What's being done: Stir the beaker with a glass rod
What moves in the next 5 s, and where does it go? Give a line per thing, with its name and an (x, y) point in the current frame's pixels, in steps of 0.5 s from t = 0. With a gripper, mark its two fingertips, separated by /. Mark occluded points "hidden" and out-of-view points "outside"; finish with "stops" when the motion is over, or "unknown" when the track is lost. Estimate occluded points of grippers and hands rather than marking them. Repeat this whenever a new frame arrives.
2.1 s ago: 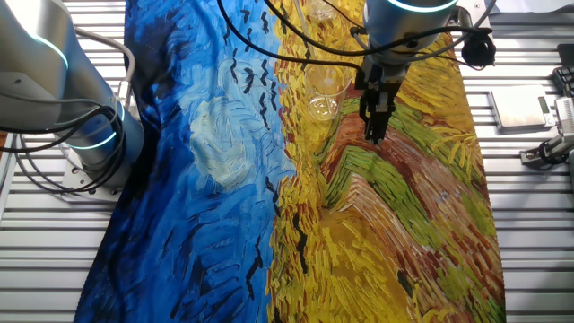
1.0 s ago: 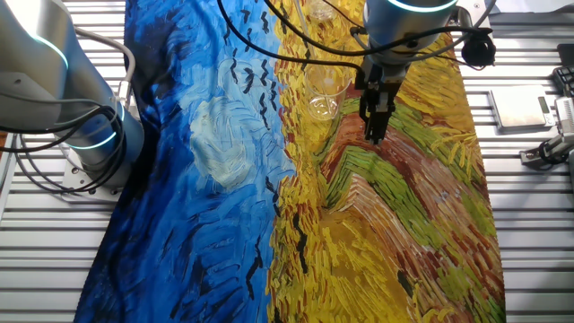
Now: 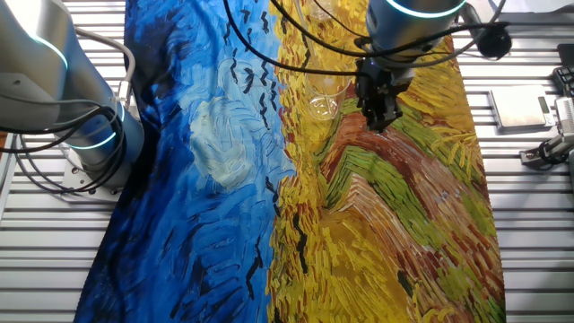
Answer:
gripper: (362, 107)/(370, 128) (361, 109)/(370, 126) (363, 112)/(368, 123) (363, 113)/(368, 122) (366, 117)/(366, 118) (365, 118)/(365, 118) (366, 118)/(366, 118) (364, 114)/(364, 114) (348, 101)/(350, 104) (337, 89)/(342, 98) (338, 89)/(343, 97)

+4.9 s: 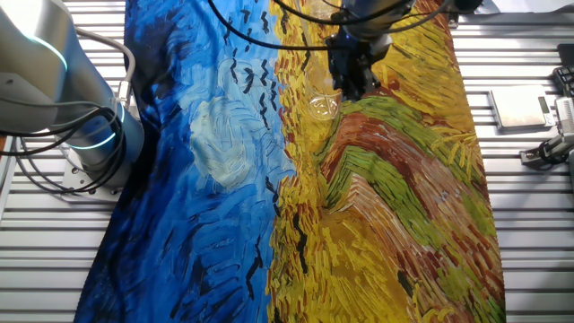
gripper: (338, 89)/(343, 97) (340, 92)/(342, 94) (334, 86)/(342, 96) (319, 70)/(330, 86) (313, 63)/(323, 79) (313, 64)/(324, 79) (312, 64)/(325, 78) (310, 62)/(326, 73) (307, 51)/(324, 61) (306, 48)/(323, 57) (306, 49)/(324, 56)

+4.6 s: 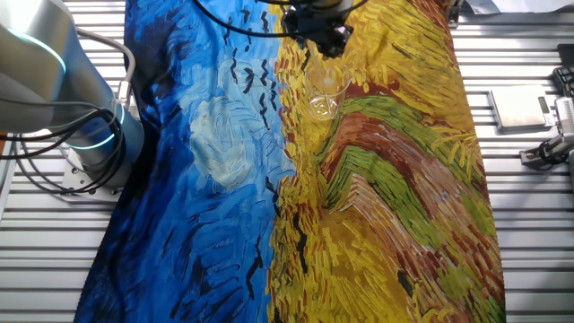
gripper: (306, 48)/(324, 56) (306, 49)/(324, 56) (305, 48)/(324, 55) (302, 41)/(321, 47) (299, 35)/(317, 42) (298, 31)/(316, 38) (299, 30)/(317, 37) stops

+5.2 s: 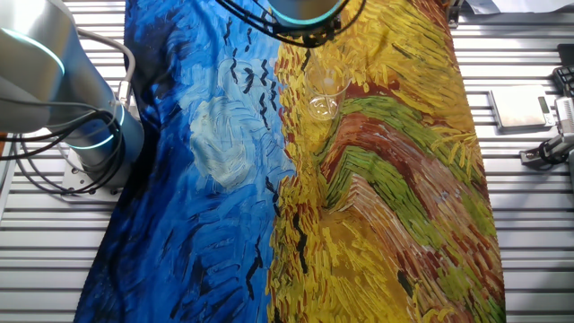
gripper: (297, 34)/(316, 32) (295, 30)/(315, 27) (295, 30)/(315, 26) (294, 30)/(313, 26) (295, 31)/(314, 26) (295, 30)/(314, 25) (295, 28)/(314, 22) (295, 27)/(314, 21) (299, 24)/(309, 21) stops

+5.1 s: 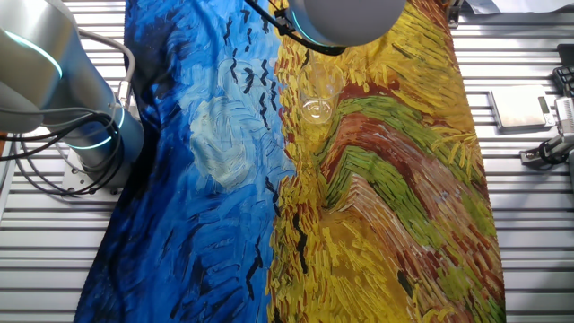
clear glass rod: (311, 51) (311, 51) (311, 51) (312, 50) (314, 49) (316, 48) (318, 49) (318, 51) (319, 56) (324, 52) (326, 52)
gripper: (302, 22)/(305, 21) (302, 22)/(305, 21) (303, 22)/(306, 21) (305, 21)/(308, 20) (306, 20)/(309, 20) (308, 20)/(311, 19) (310, 20)/(313, 19) (309, 20)/(312, 20) (310, 20)/(313, 20) (315, 17)/(318, 16) (318, 15)/(321, 15)

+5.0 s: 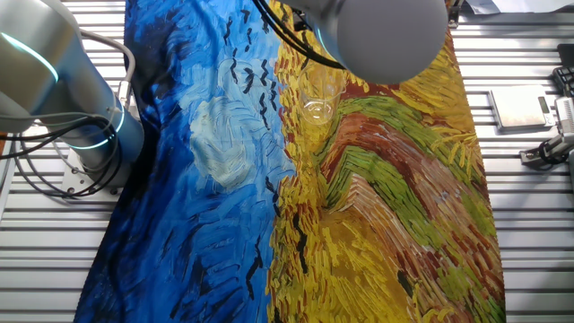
clear glass rod: (326, 52) (326, 55) (325, 61) (326, 65) (330, 61) (332, 62) (333, 63) (334, 62) (335, 64) (335, 68) (335, 73)
gripper: (318, 15)/(321, 15) (317, 16)/(320, 16) (316, 17)/(319, 16) (319, 15)/(322, 15) (326, 12)/(329, 11) (329, 14)/(332, 14) (332, 12)/(335, 11) (333, 14)/(337, 14) (333, 17)/(336, 17) (332, 21)/(336, 21) (330, 24)/(334, 24)

